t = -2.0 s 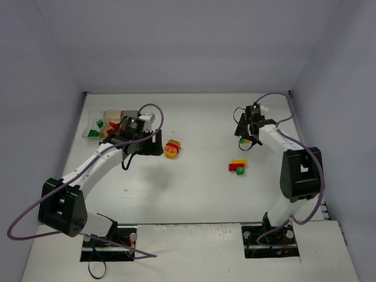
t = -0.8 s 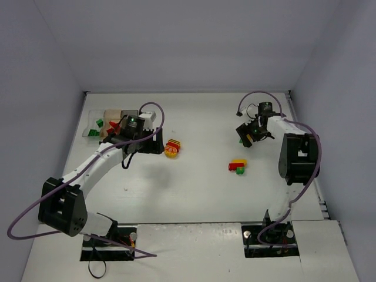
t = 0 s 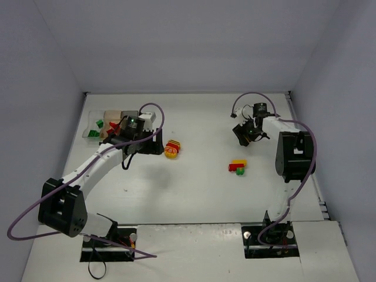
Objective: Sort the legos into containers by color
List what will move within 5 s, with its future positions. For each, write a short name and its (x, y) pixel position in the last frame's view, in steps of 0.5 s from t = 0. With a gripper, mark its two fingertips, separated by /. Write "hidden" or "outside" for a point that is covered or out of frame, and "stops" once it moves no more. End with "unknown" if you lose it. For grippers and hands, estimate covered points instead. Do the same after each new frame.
green sloped lego: hidden (234, 138) (233, 138) (233, 138) (231, 139) (218, 144) (198, 146) (195, 146) (196, 145) (158, 128) (104, 123)
small yellow lego: (246, 139) hidden hidden hidden hidden hidden hidden hidden hidden (201, 156) (201, 156)
robot's left gripper: (150, 148)/(163, 149) (150, 148)/(163, 149) (150, 148)/(163, 150) (150, 149)/(163, 150) (150, 149)/(163, 150) (161, 139)/(173, 140) (178, 135)/(188, 134) (190, 142)/(200, 141) (197, 145)/(199, 144) (161, 128)/(164, 127) (88, 121)/(92, 120)
robot's right gripper: (240, 143)/(246, 137) (236, 141)/(240, 138) (233, 142)/(239, 138) (234, 142)/(241, 138) (236, 142)/(239, 140) (219, 146)/(222, 143) (198, 150)/(201, 145) (196, 150)/(198, 145) (196, 149)/(199, 144) (199, 157)/(202, 153) (199, 158)/(201, 153)

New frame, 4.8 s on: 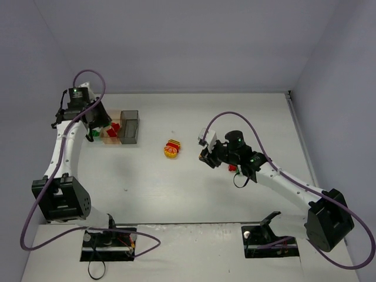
green sloped lego: (107, 123) (96, 124) (92, 128) hidden hidden (92, 128) (92, 128) (92, 128) hidden hidden (92, 128)
small yellow lego: (201, 156) (201, 156) (201, 156) (199, 148) (200, 148) (201, 149) hidden (159, 129) (140, 125) (128, 122) hidden
robot's left gripper: (108, 122)/(111, 120) (86, 123)/(89, 122) (88, 126)/(96, 122) (134, 116)/(144, 111) (189, 140)/(198, 140) (199, 148)/(208, 148) (204, 149)/(207, 149) (192, 143)/(195, 143) (131, 118)/(134, 117) (125, 123)/(136, 121) (141, 119)/(155, 118)
robot's right gripper: (199, 158)/(202, 153) (199, 159)/(201, 154) (199, 159)/(201, 154) (196, 152)/(198, 147) (196, 151)/(198, 146) (198, 153)/(200, 147) (198, 152)/(200, 147) (196, 158)/(205, 139) (204, 149)/(218, 138) (220, 146)/(237, 143) (228, 162)/(245, 165)

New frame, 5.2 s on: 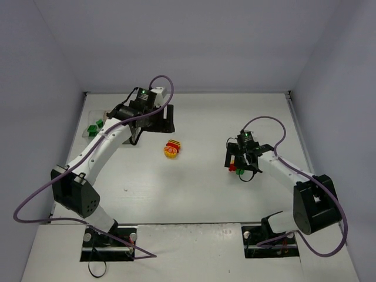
long yellow lego: (239, 162) hidden hidden (207, 144) (205, 146) (195, 141) (165, 130) (133, 126) (132, 131) stops
long red lego: (236, 167) (236, 167) (225, 158) (209, 150) (206, 152) (206, 157) (207, 161) (207, 162) (207, 159) (204, 154) (203, 153)
robot's left gripper: (159, 128)/(173, 129) (158, 135)/(172, 136) (167, 137)/(179, 137) (186, 140)/(198, 140) (198, 149)/(209, 148) (202, 149)/(205, 148) (159, 127)/(162, 126) (131, 124)/(134, 124) (122, 127)/(136, 125) (178, 140)/(190, 141) (197, 153)/(207, 154)
robot's right gripper: (227, 166)/(244, 169) (226, 167)/(241, 170) (215, 160)/(227, 156) (202, 157)/(210, 146) (200, 159)/(207, 148) (199, 160)/(206, 149) (202, 168)/(208, 157) (202, 169)/(209, 158) (202, 168)/(208, 157) (199, 161)/(205, 150) (198, 160)/(204, 148)

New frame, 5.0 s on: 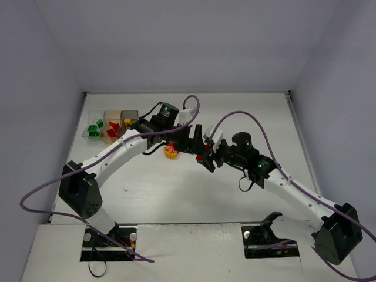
long red lego: (203, 153) (203, 153) (201, 151) (193, 144) (194, 146) (194, 147) (194, 147) (173, 136) (118, 126) (112, 125) (113, 126)
green square lego: hidden hidden hidden (200, 143) (201, 145) (201, 146) (201, 146) (201, 151) stops
robot's left gripper: (196, 152)/(207, 154) (204, 155)/(207, 156) (201, 154)/(204, 155) (194, 147)/(197, 147) (195, 148)/(198, 149) (195, 150)/(198, 150) (195, 149)/(198, 150) (178, 140)/(181, 139) (116, 121)/(120, 120) (106, 119)/(112, 118) (116, 121)/(128, 117)
robot's right gripper: (198, 160)/(204, 148) (197, 160)/(204, 148) (197, 161)/(205, 146) (198, 158)/(205, 145) (198, 154)/(207, 141) (197, 153)/(206, 140) (197, 150)/(200, 145) (198, 154)/(201, 149) (200, 159)/(203, 154) stops

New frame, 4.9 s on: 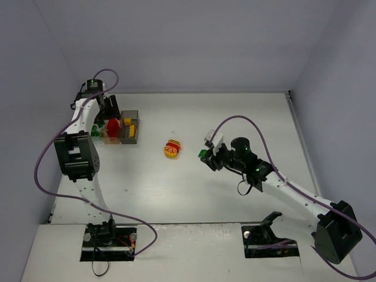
green square lego: (203, 154) (201, 152) (200, 151) (200, 151) (157, 135) (106, 121) (92, 123) (93, 127) stops
robot's left gripper: (108, 122)/(119, 119) (172, 127)/(183, 126) (194, 145)/(204, 147) (201, 150)/(203, 151) (174, 137)/(177, 137) (92, 117)/(95, 115) (92, 122)/(97, 120) (89, 122)/(101, 117) (154, 135)/(169, 138) (163, 148)/(178, 153) (163, 150)/(178, 155)
robot's right gripper: (201, 158)/(204, 154) (199, 155)/(201, 150) (198, 155)/(201, 150) (198, 156)/(201, 151) (195, 161)/(205, 145) (196, 159)/(209, 146) (198, 158)/(212, 146) (195, 153)/(209, 144) (194, 148)/(209, 144) (195, 150)/(211, 148) (198, 148)/(214, 146)

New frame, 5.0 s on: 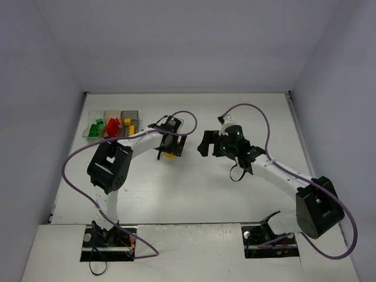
round yellow lego with orange print: (170, 152) (169, 154) hidden hidden hidden hidden hidden hidden hidden (130, 126) (128, 128)
red and striped yellow lego stack: hidden hidden (176, 144) (184, 146) (185, 146) (188, 147) (192, 145) (199, 140) (202, 144) (206, 146) (207, 147)
robot's left gripper: (163, 150)/(178, 154) (166, 152)/(176, 155) (169, 141)/(177, 148) (177, 145)/(183, 154) (178, 141)/(184, 151) (180, 143)/(186, 153) (181, 144)/(187, 154) (168, 142)/(175, 151) (130, 110)/(142, 110) (123, 123)/(133, 119) (123, 126)/(134, 120)
robot's right gripper: (198, 148)/(214, 147) (200, 148)/(216, 147) (191, 141)/(201, 139) (183, 142)/(192, 139) (182, 144)/(191, 142) (185, 144)/(187, 143) (188, 145)/(190, 144) (199, 138)/(201, 138) (201, 144)/(204, 144) (205, 144)/(208, 144) (206, 146)/(209, 145)

